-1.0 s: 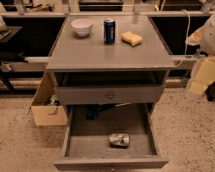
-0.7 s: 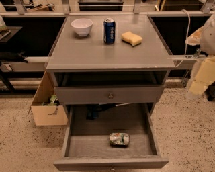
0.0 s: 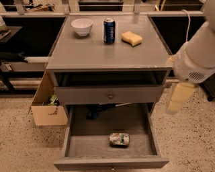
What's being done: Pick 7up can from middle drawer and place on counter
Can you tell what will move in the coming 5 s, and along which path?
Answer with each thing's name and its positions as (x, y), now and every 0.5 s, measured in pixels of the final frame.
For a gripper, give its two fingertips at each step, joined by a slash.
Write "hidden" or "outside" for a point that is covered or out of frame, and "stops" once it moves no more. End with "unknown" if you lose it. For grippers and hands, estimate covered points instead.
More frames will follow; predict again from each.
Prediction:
crumpled 7up can: (119, 139) (119, 139) (119, 139) (119, 139) (119, 139) (119, 139) (119, 139) (119, 139) (119, 138) (125, 128) (131, 122)
robot gripper: (171, 113)/(167, 62) (155, 130)/(149, 87) (147, 138)/(141, 98) (142, 144)/(136, 105) (132, 153)/(128, 119) (126, 152)/(123, 121) (123, 151)/(122, 122) (123, 148)/(123, 127) (122, 145)/(122, 131) (128, 136)/(130, 121) (134, 130)/(135, 115)

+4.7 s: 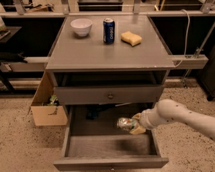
crumpled 7up can: (128, 124) (132, 120) (136, 112) (138, 101) (141, 92) (140, 76) (137, 62) (135, 54) (134, 50) (134, 48) (132, 47)
robot gripper: (131, 133)/(132, 118) (135, 129)/(137, 113) (138, 121)/(140, 104) (141, 111)/(143, 94) (143, 103)/(145, 84) (142, 87)/(144, 68) (140, 73)/(142, 54) (138, 66)/(141, 47) (135, 61)/(141, 45) (134, 59)/(141, 42) (134, 60)/(144, 38)

